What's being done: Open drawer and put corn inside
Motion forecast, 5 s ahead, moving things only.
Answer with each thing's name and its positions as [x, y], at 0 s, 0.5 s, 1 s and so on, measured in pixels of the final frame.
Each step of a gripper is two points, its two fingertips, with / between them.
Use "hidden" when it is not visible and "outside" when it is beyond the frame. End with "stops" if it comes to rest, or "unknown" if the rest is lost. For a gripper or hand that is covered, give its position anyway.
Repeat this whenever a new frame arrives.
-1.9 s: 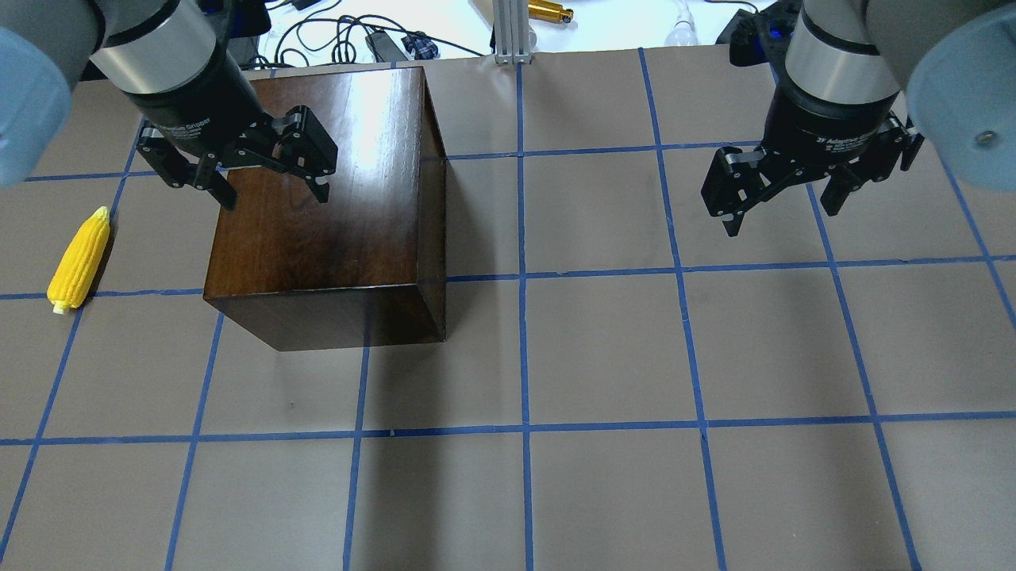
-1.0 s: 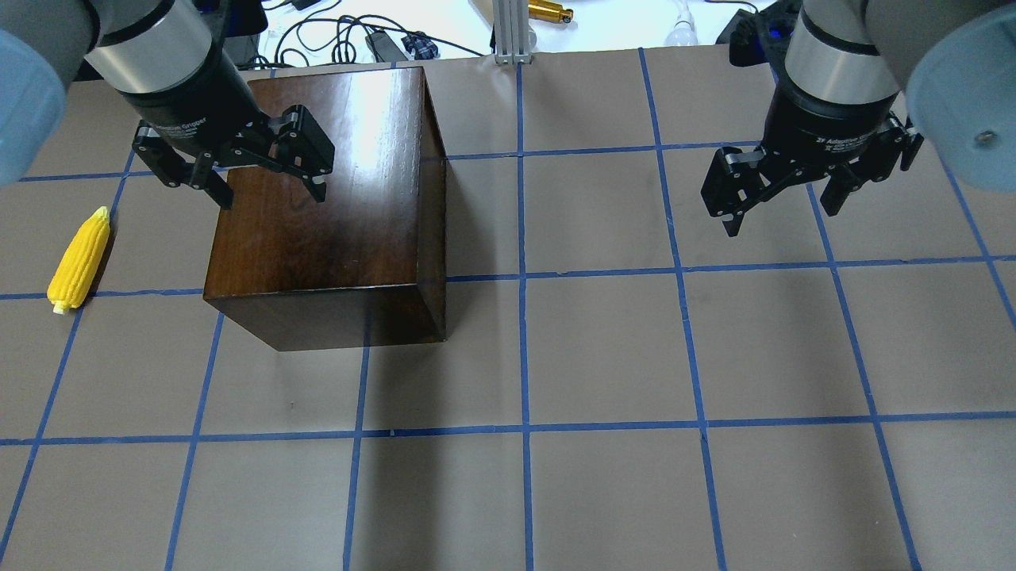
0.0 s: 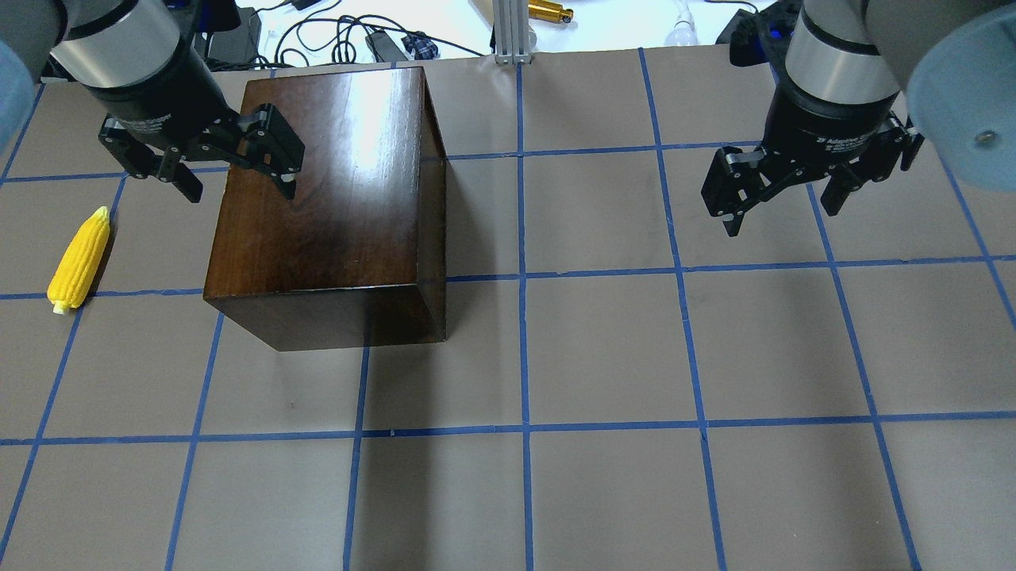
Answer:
robot's left gripper: [205, 195]/[290, 191] [102, 190]/[187, 183] [23, 193]/[101, 183] [71, 202]/[137, 193] [126, 208]/[180, 199] [164, 211]/[209, 199] [178, 219]/[220, 206] [186, 222]/[228, 209] [194, 229]/[234, 215] stops

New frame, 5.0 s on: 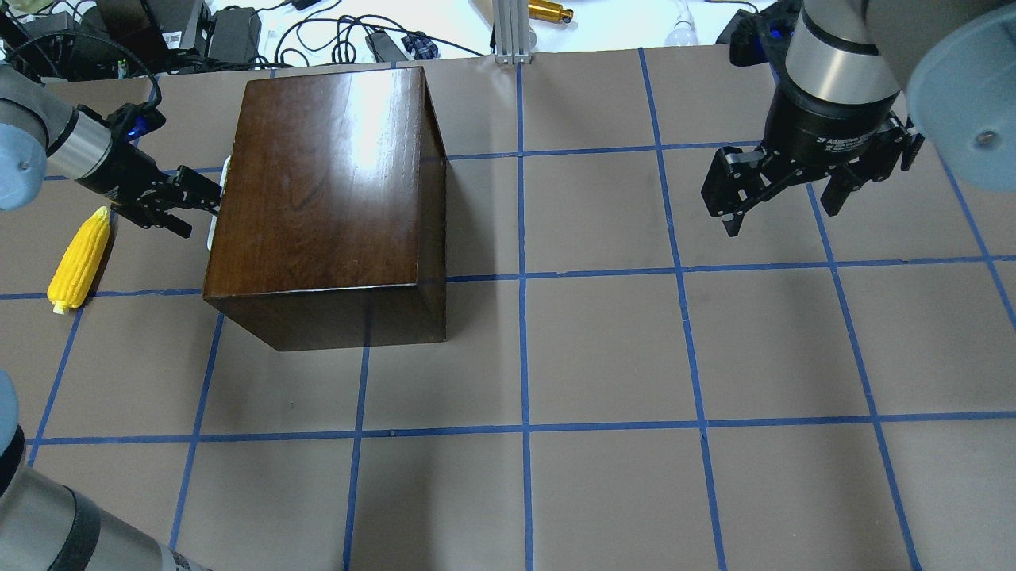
wooden drawer with white handle: [278, 198] [269, 200] [262, 202] [241, 206] [231, 208] [218, 210] [204, 212] [196, 213] stops
robot's left gripper: [193, 232]/[233, 219] [185, 233]/[225, 219] [177, 233]/[217, 219] [153, 240]/[193, 223] [141, 243]/[181, 225] [130, 244]/[170, 226] [116, 246]/[156, 228] [104, 248]/[144, 229] [77, 235]/[121, 218] [32, 222]/[83, 213] [25, 236]/[75, 233]

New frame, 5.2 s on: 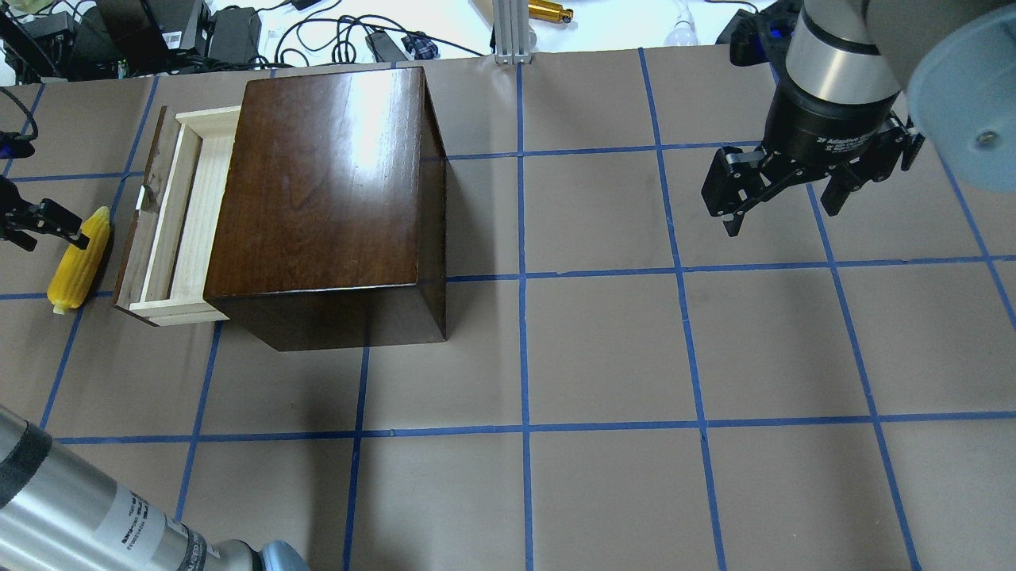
yellow corn cob: [79, 260] [79, 260] [79, 260] [79, 260] [74, 257] [67, 251] [44, 224] [44, 186] [89, 156] [141, 149] [172, 176]
robot's left gripper: [35, 246]/[83, 244] [54, 264]/[101, 262] [62, 270]/[108, 268] [66, 271]/[107, 269] [78, 271]/[98, 270] [76, 270]/[97, 269] [69, 244]/[72, 244] [63, 210]/[66, 210] [131, 180]/[134, 179] [182, 183]/[185, 182] [174, 188]/[199, 185]

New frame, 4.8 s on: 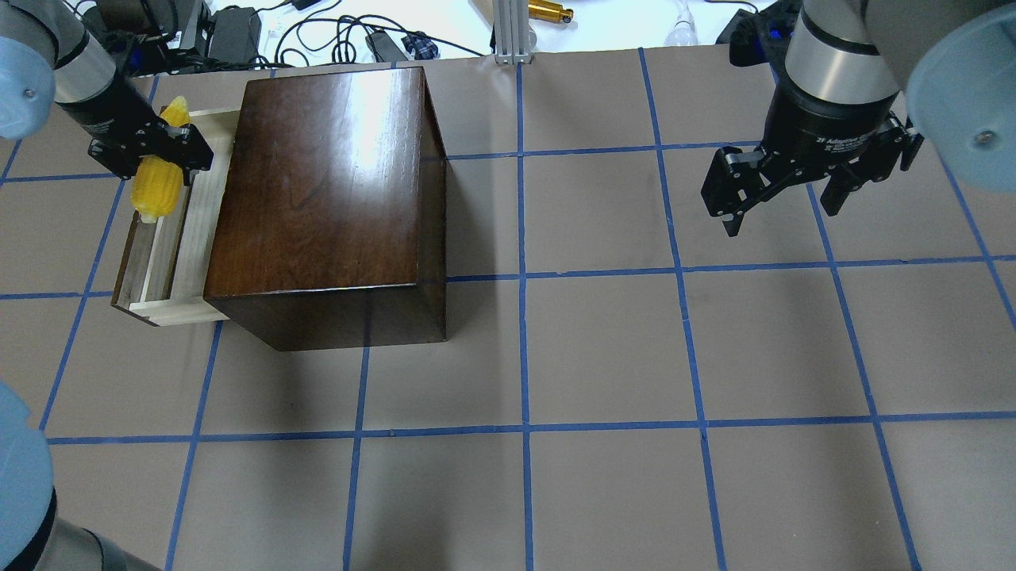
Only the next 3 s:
yellow corn cob: [160, 160] [192, 205] stops
robot's left gripper: [182, 187]/[192, 186] [156, 186]/[208, 180] [132, 170]/[197, 163] [182, 161]/[259, 152] [250, 180]/[331, 173] [242, 193]/[327, 186] [239, 192]/[324, 185]

